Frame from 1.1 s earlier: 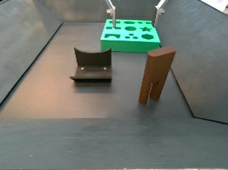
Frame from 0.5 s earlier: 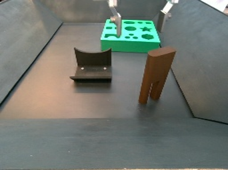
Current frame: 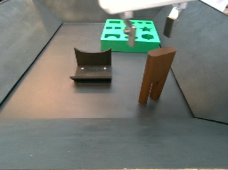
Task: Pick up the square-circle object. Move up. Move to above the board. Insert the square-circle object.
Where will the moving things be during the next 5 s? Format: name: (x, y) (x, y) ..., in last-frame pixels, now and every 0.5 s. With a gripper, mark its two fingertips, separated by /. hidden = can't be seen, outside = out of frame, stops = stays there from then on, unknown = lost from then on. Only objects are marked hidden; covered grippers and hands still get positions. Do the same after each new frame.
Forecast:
brown two-pronged square-circle peg: (156, 74) (156, 74) (156, 74) (156, 74) (156, 74) (155, 74) (157, 75) (158, 69) (158, 51) (140, 26) (137, 14)
gripper: (135, 45)/(166, 37) (145, 49)/(174, 40) (143, 57)/(172, 47) (143, 66)/(171, 55) (141, 75)/(169, 63) (149, 71)/(162, 66) (152, 73)/(165, 68) (152, 65)/(165, 60) (151, 46)/(165, 42) (133, 14)/(150, 12) outside

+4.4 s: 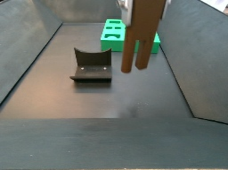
brown two-pronged square-circle peg: (141, 28) (137, 17) (134, 5) hidden hidden hidden (137, 1) (139, 2) (143, 4) (147, 5) (146, 11)
gripper: (135, 21)/(151, 19) outside outside outside outside outside outside outside outside outside (143, 3)/(151, 3)

